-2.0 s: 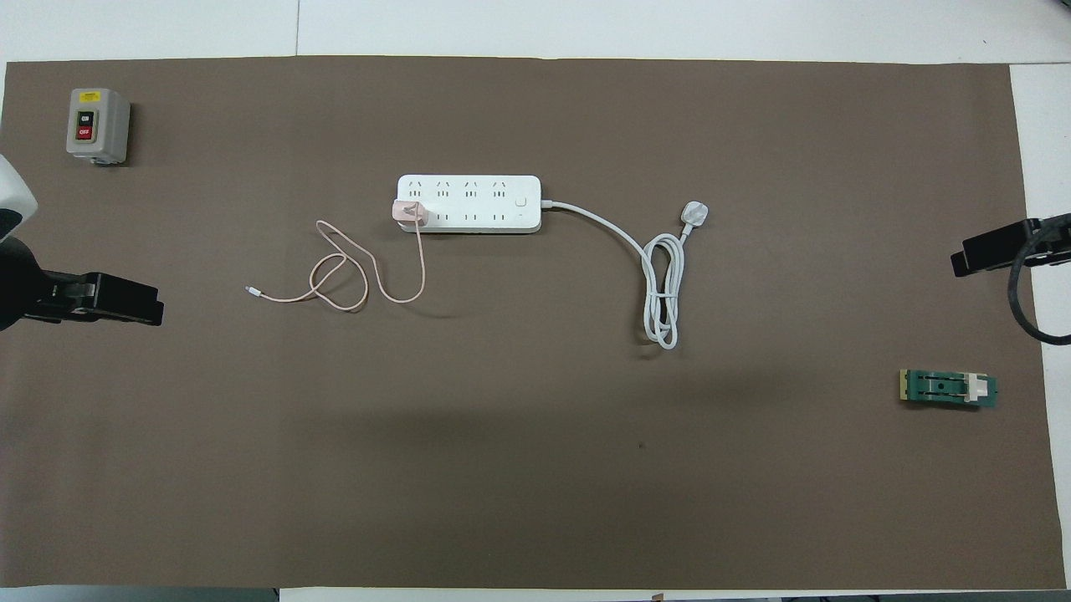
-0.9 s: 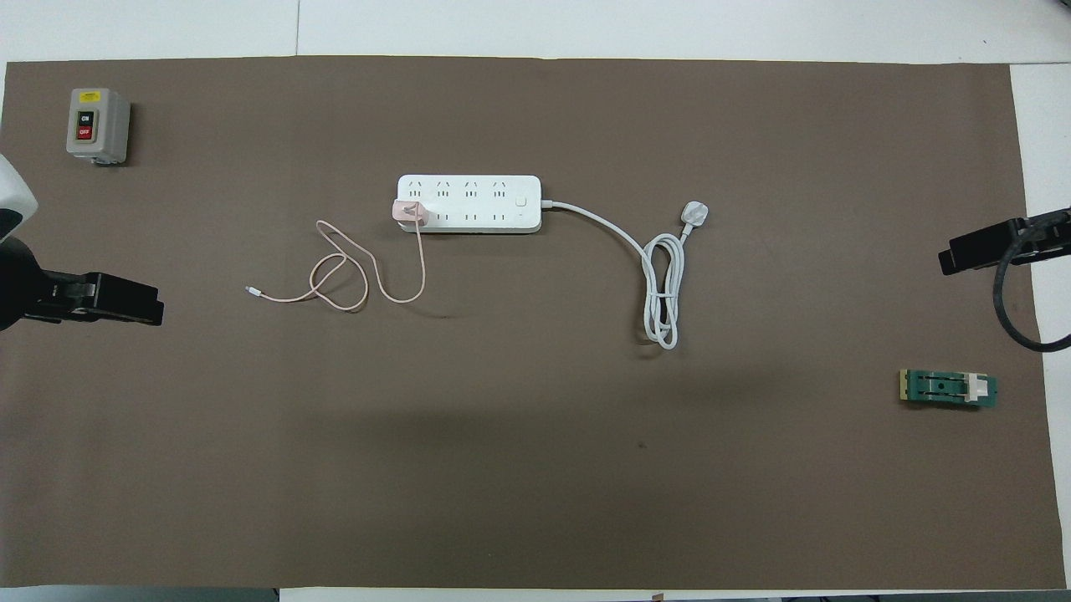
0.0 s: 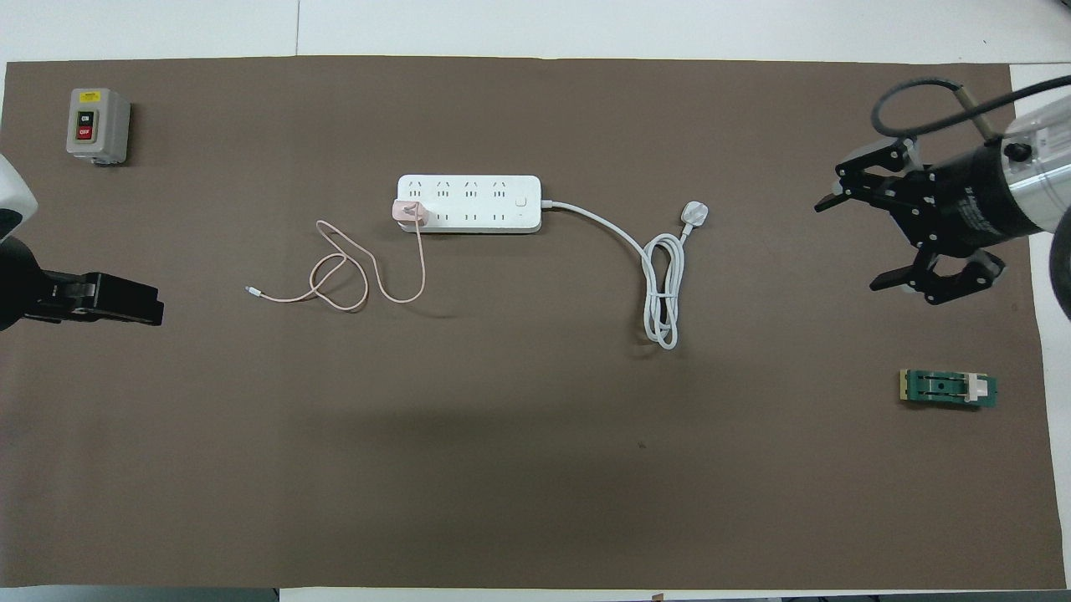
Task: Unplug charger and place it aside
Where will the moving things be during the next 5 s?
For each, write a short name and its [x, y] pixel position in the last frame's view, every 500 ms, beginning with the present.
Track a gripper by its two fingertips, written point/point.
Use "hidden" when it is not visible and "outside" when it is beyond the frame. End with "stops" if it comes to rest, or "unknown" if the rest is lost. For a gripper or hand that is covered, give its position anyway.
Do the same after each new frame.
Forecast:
robot's left gripper: [152, 312]/[56, 312] [148, 313]/[51, 313] [158, 303]/[61, 323] [252, 260]/[173, 306] [324, 179]/[286, 246] [349, 142]/[337, 209] [380, 141]/[376, 203] [388, 155]/[385, 215] [404, 181]/[401, 239] [414, 194]/[409, 252] [413, 198]/[409, 255]
robot's right gripper: [884, 280]/[829, 210] [778, 265]/[751, 187] [712, 238]/[692, 166] [647, 221]/[639, 155] [602, 228]/[596, 164] [575, 245]/[568, 182] [565, 252]/[552, 191] [552, 240]/[542, 182] [544, 232]/[535, 174] [530, 233]/[522, 176] [531, 231]/[524, 175]

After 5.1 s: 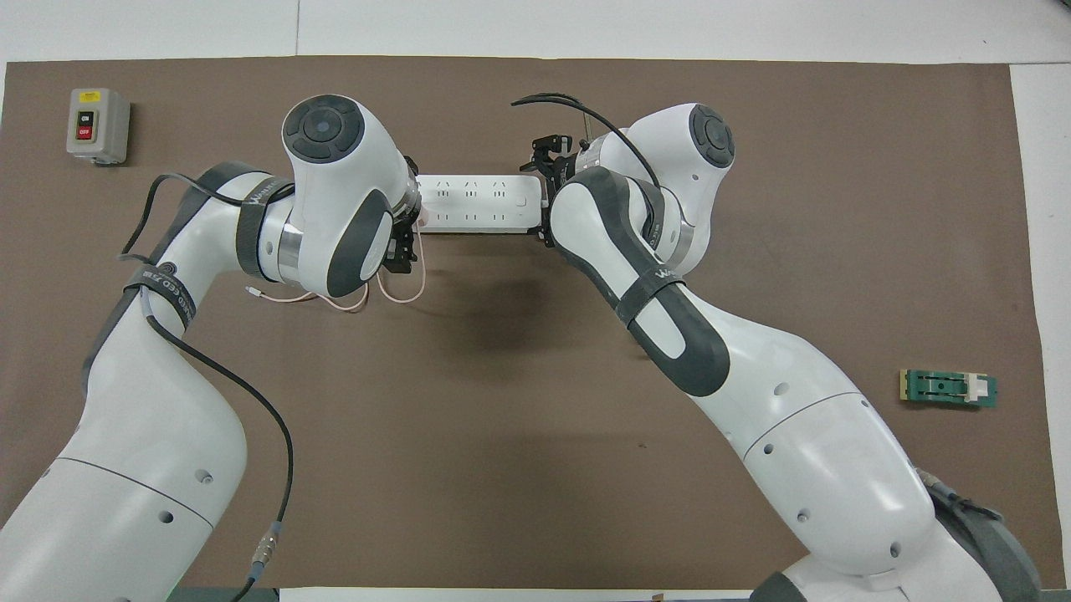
pink charger with cable: [407, 211] [407, 211] [407, 211] [407, 211] [407, 211] [404, 209] [391, 201] [343, 194] [298, 216] [232, 234] [192, 272]
robot's left gripper: [412, 198]/[409, 254] [412, 195]/[409, 252] [414, 194]/[410, 251] [413, 194]/[410, 249] [412, 203]/[410, 222] [411, 201]/[409, 221] [390, 189]/[385, 210] [347, 185]/[333, 205] [316, 208]/[295, 220] [239, 235]/[215, 238] [207, 274]/[185, 274]
robot's right gripper: [533, 228]/[525, 172] [532, 228]/[525, 171] [531, 227]/[525, 176] [531, 227]/[525, 176] [531, 227]/[525, 176] [531, 227]/[525, 176] [531, 227]/[525, 176] [531, 227]/[525, 176] [522, 221]/[515, 163] [544, 215]/[532, 152] [593, 207]/[580, 135]

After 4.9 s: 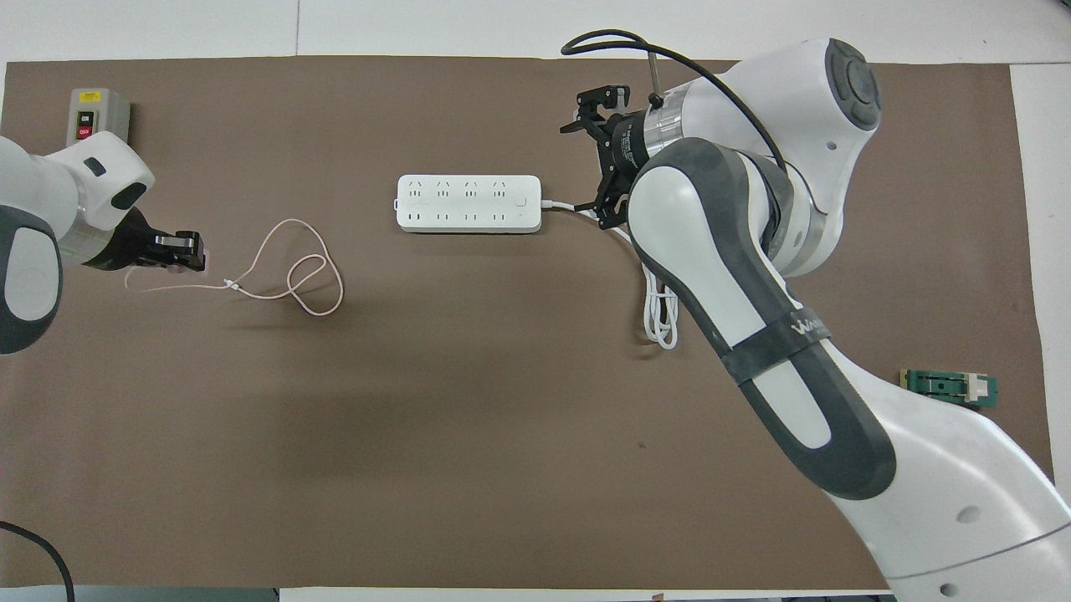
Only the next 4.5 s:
pink charger with cable: [182, 259] [229, 321] [242, 354] [221, 362] stops
robot's left gripper: [198, 262]/[175, 262] [238, 324]/[217, 323] [251, 354]/[232, 353] [219, 361]/[169, 360] [167, 318]/[101, 318] [132, 293]/[53, 303] [123, 287]/[28, 302] [130, 286]/[36, 294] stops
robot's right gripper: [582, 204]/[570, 133] [637, 223]/[603, 159] [747, 224]/[686, 185] [846, 225]/[768, 221] [960, 222]/[876, 244] [1012, 238]/[923, 268] [1036, 253]/[948, 287] [1028, 260]/[945, 289] [1041, 254]/[956, 282] [1066, 253]/[982, 284]

